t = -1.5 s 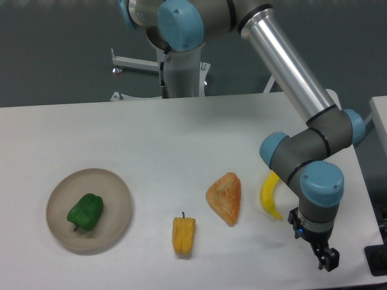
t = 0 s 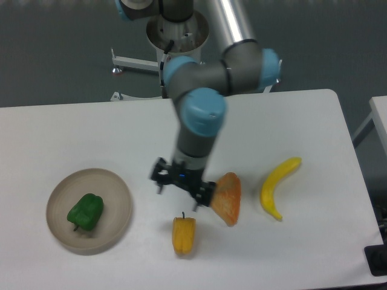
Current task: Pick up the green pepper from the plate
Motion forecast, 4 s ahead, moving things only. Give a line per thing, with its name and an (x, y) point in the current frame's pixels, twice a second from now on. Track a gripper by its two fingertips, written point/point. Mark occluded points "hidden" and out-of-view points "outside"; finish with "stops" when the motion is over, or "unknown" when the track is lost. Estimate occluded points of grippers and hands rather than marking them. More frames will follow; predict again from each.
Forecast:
green pepper: (85, 212) (85, 212) (85, 212) (85, 212) (85, 212) (85, 213) (109, 214) (167, 215) (205, 218)
gripper: (197, 207)/(165, 191) (139, 200)/(105, 189) (115, 206)/(83, 193) (106, 210)/(75, 196) (103, 213)/(77, 201) (94, 210)/(84, 205) (119, 210)/(108, 204) (175, 212)/(165, 206) (215, 216)/(204, 209)

